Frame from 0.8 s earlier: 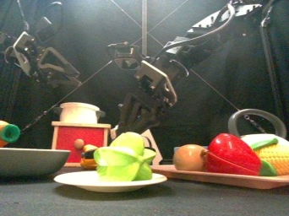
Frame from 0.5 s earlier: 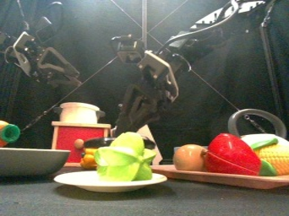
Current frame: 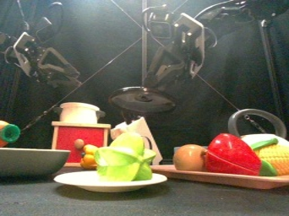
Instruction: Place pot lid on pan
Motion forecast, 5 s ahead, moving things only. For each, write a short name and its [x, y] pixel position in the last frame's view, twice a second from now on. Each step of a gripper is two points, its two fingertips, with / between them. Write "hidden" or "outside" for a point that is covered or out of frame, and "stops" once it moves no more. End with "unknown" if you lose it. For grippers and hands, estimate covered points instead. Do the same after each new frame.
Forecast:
dark round pot lid: [142, 100] [177, 98] [203, 101] [219, 106] [233, 119] [245, 135] hidden hidden hidden hidden hidden
robot's right gripper: [140, 87]/[144, 97] [173, 74]/[175, 85] [200, 89]/[206, 98] [215, 96]/[224, 103] [225, 104]/[236, 111] [241, 125]/[254, 128] [247, 136]/[260, 137] [247, 138]/[261, 140] [246, 142]/[260, 143] [246, 142]/[260, 143] [246, 146]/[260, 146]

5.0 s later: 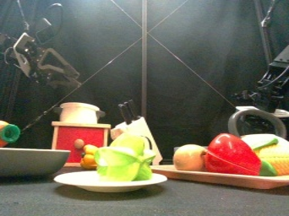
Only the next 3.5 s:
robot's right gripper: [247, 146]/[260, 147] [246, 146]/[260, 147] [245, 145]/[258, 146] [243, 147]/[257, 148] [242, 146]/[255, 147] [239, 143]/[252, 144] [240, 145]/[253, 146] [237, 145]/[255, 146]

